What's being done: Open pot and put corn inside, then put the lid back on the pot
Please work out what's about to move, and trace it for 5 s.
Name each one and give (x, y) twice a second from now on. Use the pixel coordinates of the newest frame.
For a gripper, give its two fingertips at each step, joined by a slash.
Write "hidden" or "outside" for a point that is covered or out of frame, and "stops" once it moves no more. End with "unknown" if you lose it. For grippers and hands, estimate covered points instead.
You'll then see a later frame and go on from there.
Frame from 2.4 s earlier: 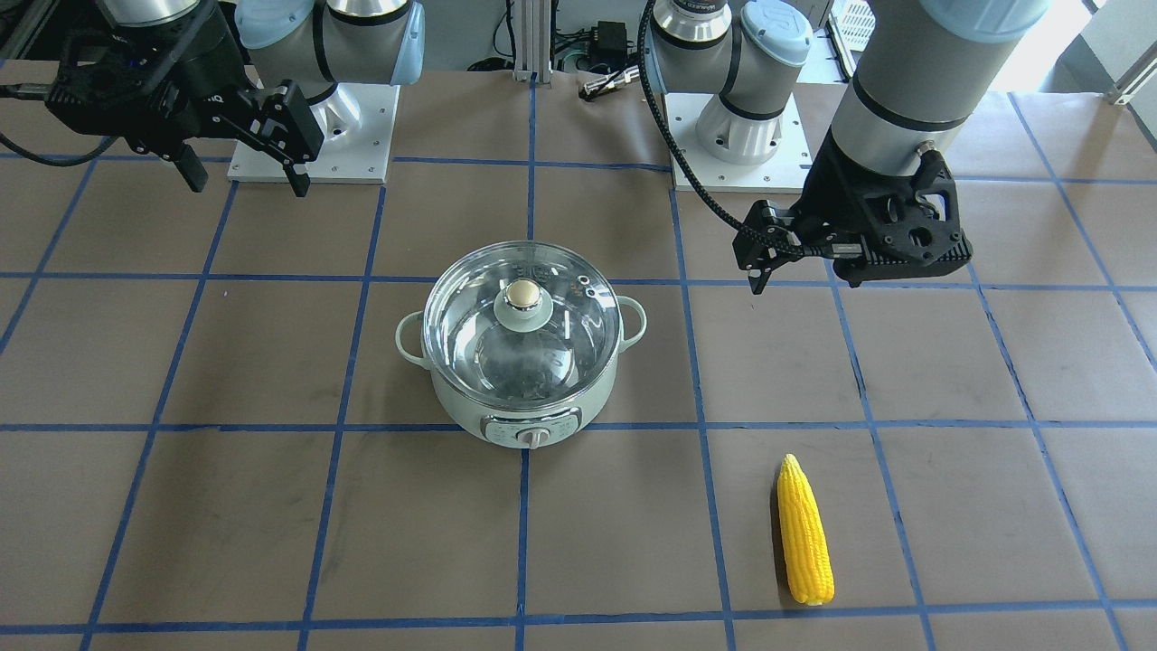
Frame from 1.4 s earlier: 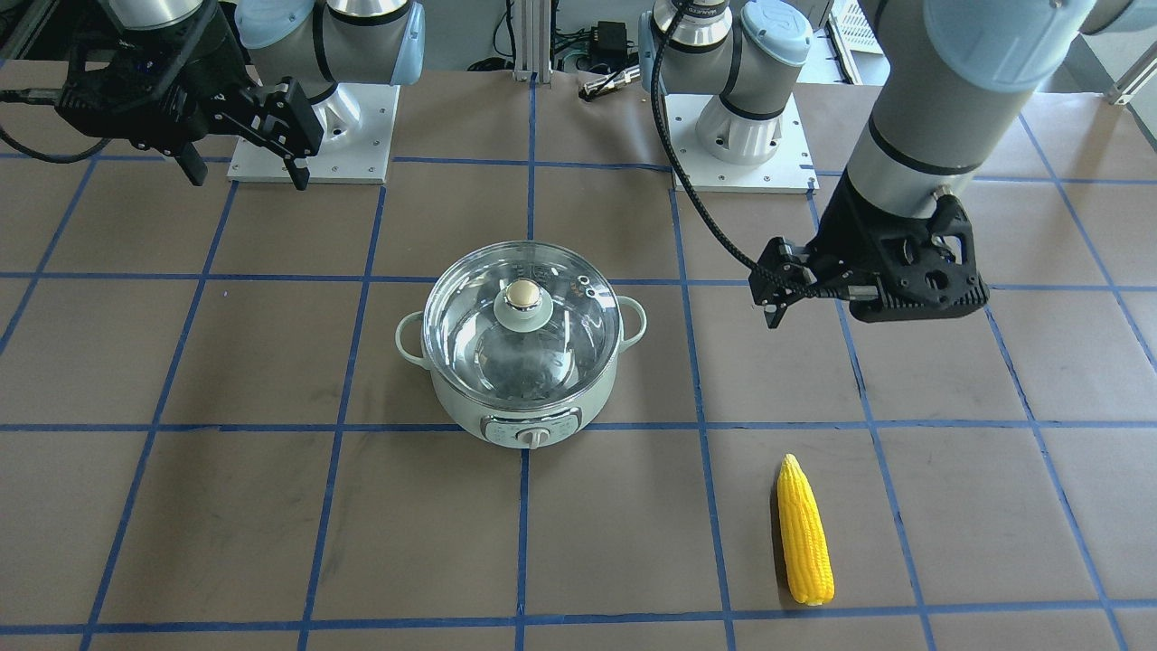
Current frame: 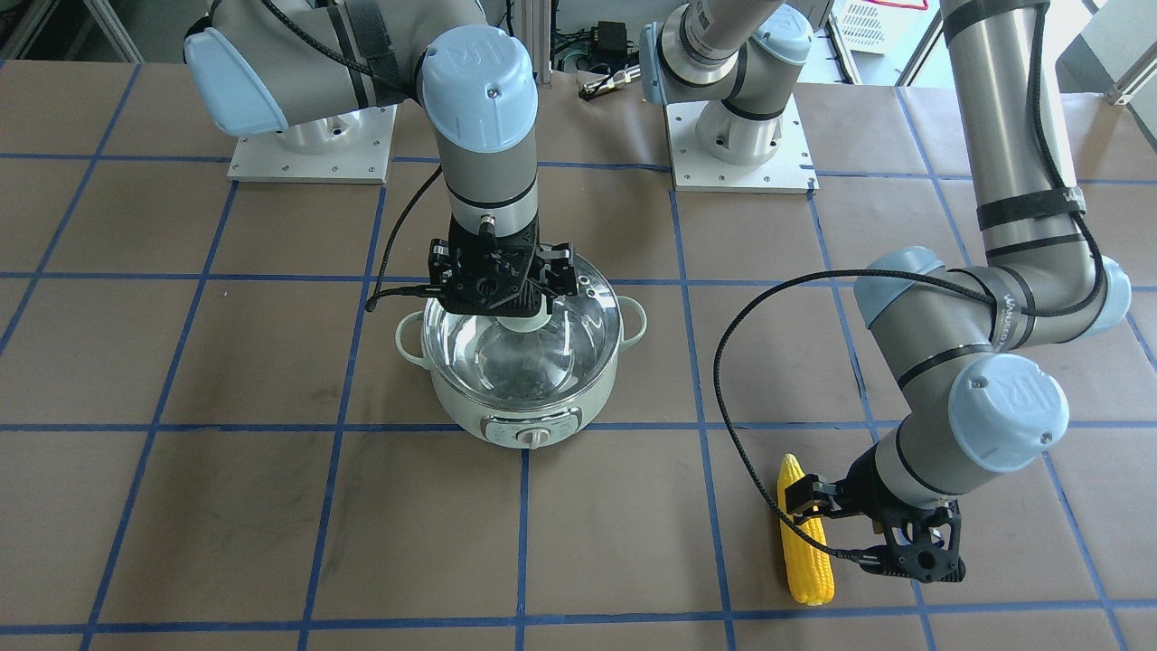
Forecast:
glass pot lid: (523, 320) (523, 320) (522, 320) (519, 320) (515, 320) (467, 312) (356, 292) (289, 280) (269, 277) (251, 273) (254, 272)
yellow corn cob: (804, 530) (803, 530) (801, 528) (808, 505) (815, 482) (783, 447) (696, 394) (627, 361) (577, 347) (531, 335) (520, 341)
robot's left gripper: (873, 525)/(800, 518) (841, 551)/(774, 541) (835, 557)/(772, 545) (833, 552)/(799, 548) (860, 517)/(825, 518) (807, 472)/(778, 475) (710, 412)/(680, 415) (636, 373)/(606, 375) (565, 333)/(537, 333) (544, 324)/(518, 324) (553, 324)/(509, 324)
robot's right gripper: (543, 314)/(467, 310) (544, 314)/(471, 307) (543, 315)/(477, 309) (542, 313)/(496, 310) (539, 311)/(499, 309) (510, 285)/(467, 284) (378, 259)/(329, 258) (286, 246)/(234, 247) (268, 241)/(216, 242) stops

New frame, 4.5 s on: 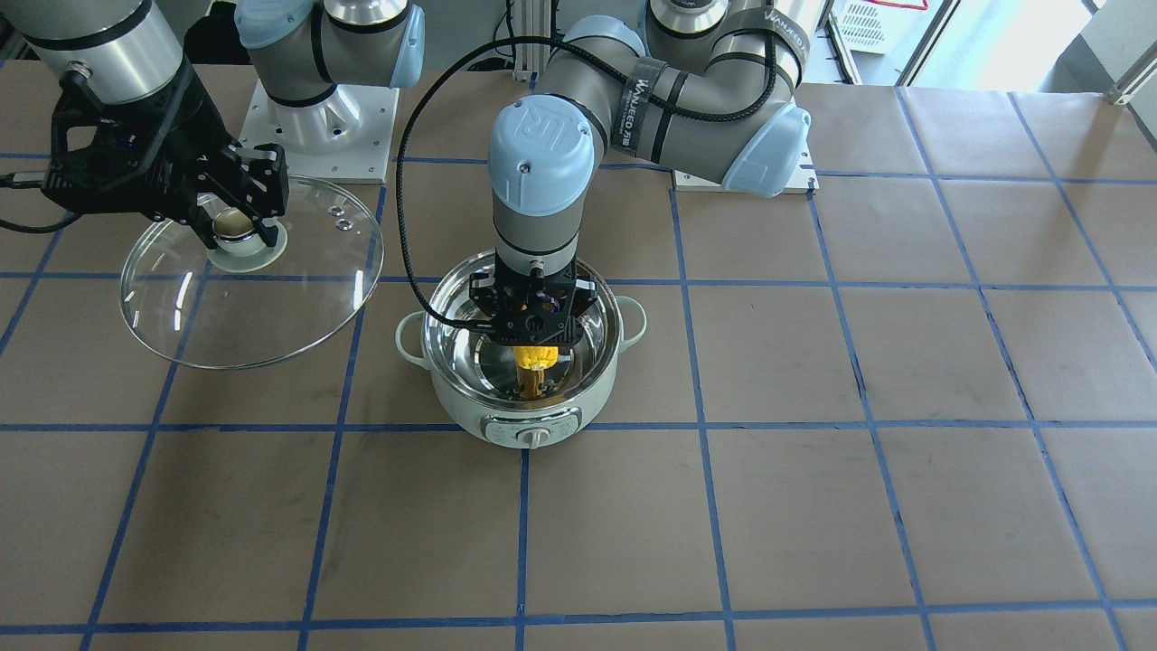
glass pot lid: (251, 273) (254, 272) (257, 270) (294, 277) (397, 298) (501, 319) (522, 322) stops
yellow corn cob: (532, 335) (521, 341) (510, 347) stops
robot's left gripper: (544, 324)/(518, 324) (552, 324)/(511, 324) (571, 318)/(500, 319) (649, 339)/(570, 339) (801, 337)/(713, 345) (832, 321)/(740, 326) stops
robot's right gripper: (269, 241)/(217, 241) (269, 240)/(217, 241) (270, 239)/(218, 241) (286, 236)/(235, 237) (419, 263)/(373, 261) (520, 296)/(479, 293) (541, 309)/(501, 306) stops

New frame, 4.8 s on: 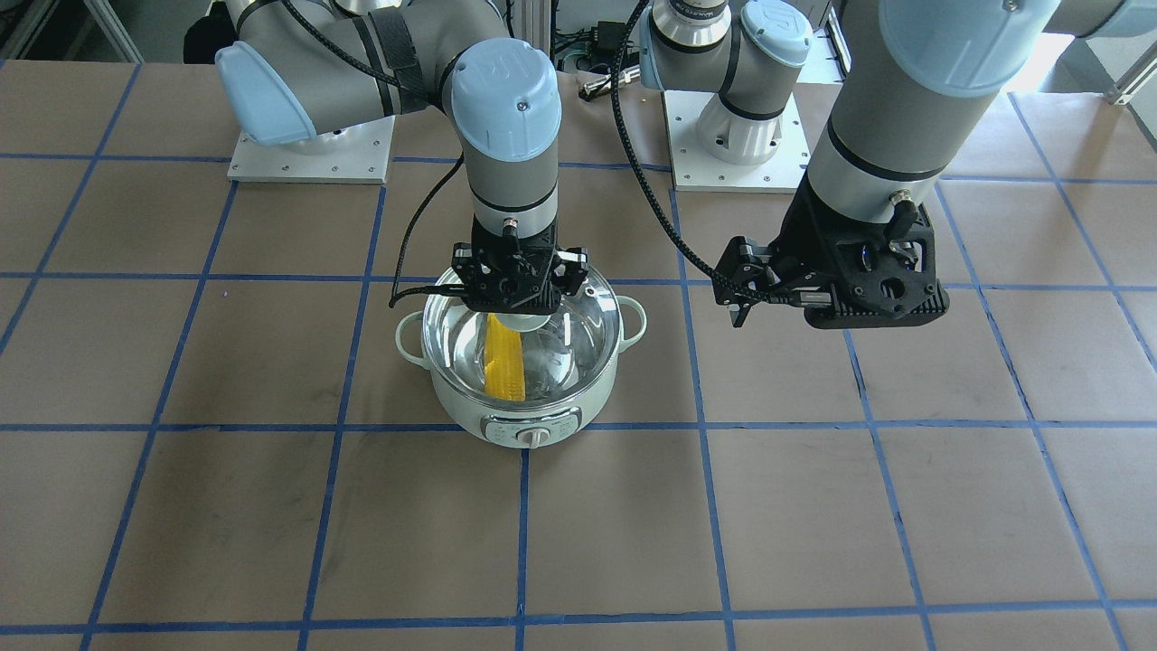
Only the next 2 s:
robot's right gripper: (542, 312)/(501, 309) (554, 309)/(481, 305) (479, 292)/(396, 289) (346, 271)/(253, 267) (339, 262)/(245, 258)

